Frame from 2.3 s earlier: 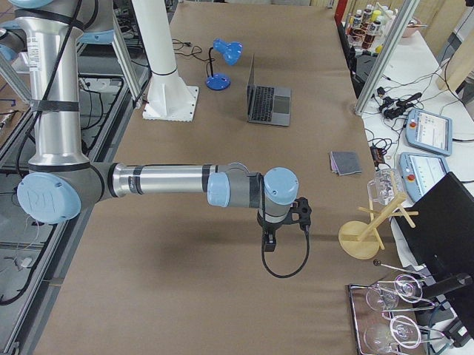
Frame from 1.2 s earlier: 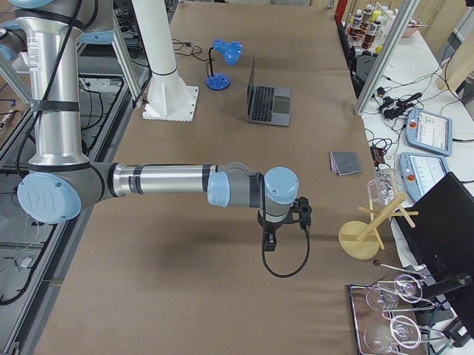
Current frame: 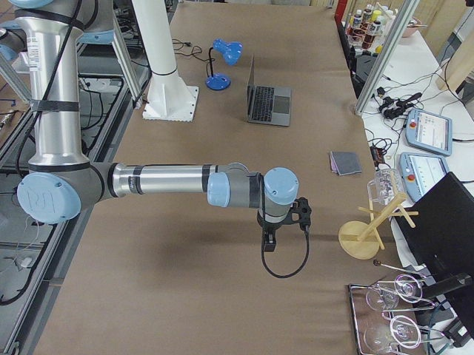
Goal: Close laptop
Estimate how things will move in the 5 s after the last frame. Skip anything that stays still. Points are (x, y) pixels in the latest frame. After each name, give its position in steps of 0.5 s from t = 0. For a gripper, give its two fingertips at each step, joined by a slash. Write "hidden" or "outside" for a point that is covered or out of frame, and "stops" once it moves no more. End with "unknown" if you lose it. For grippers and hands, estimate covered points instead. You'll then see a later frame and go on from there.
left gripper: (270, 251)/(270, 248) (275, 245)/(276, 241) (281, 238)/(282, 234) (293, 211)/(294, 207) (291, 168)/(293, 165) (273, 140)/(275, 138) (252, 121)/(255, 119) (232, 102)/(235, 100) (226, 94)/(229, 92) (230, 90)/(233, 88) (238, 88)/(240, 87)
right gripper: outside outside outside outside (287, 20)/(289, 19) (280, 25)/(281, 24) (268, 32)/(270, 32) (257, 39)/(259, 39) (249, 46)/(251, 46) (248, 52)/(250, 52) (252, 55)/(254, 55)

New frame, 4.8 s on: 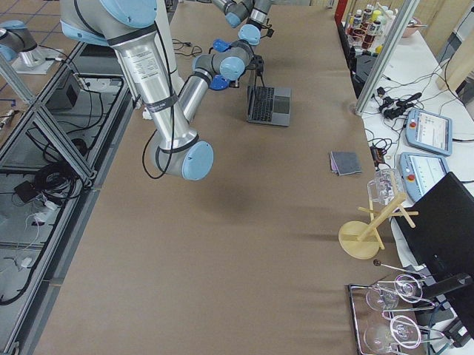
left gripper: (233, 88)/(236, 87) (242, 89)/(245, 87) (251, 90)/(254, 88) (260, 91)/(263, 89) (273, 93)/(276, 92) (282, 97)/(285, 96) (287, 104)/(289, 102) (291, 109)/(293, 108) (293, 107)/(296, 105) (298, 112)/(300, 111) (304, 123)/(306, 120)
right gripper: (249, 54)/(251, 54) (255, 56)/(257, 56) (261, 57)/(263, 57) (268, 59)/(270, 59) (275, 64)/(277, 64) (281, 70)/(283, 70) (284, 76)/(286, 76) (287, 82)/(289, 82) (288, 80)/(290, 80) (289, 64)/(291, 64) (290, 40)/(292, 40)

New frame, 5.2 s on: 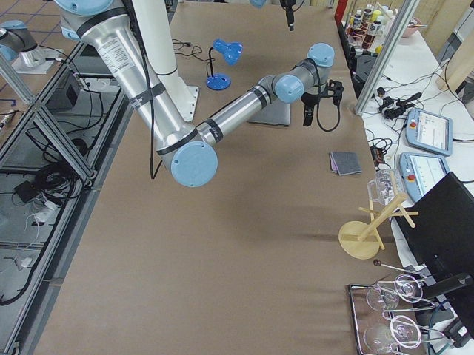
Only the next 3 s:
left gripper: (306, 126)/(308, 124) (305, 171)/(308, 168) (301, 210)/(303, 206) (287, 230)/(289, 226) (286, 234)/(287, 230) (284, 236)/(285, 233) (283, 238)/(284, 234)
right gripper: (290, 30)/(293, 30) (282, 20)/(284, 20) (276, 13)/(278, 13) outside outside outside outside

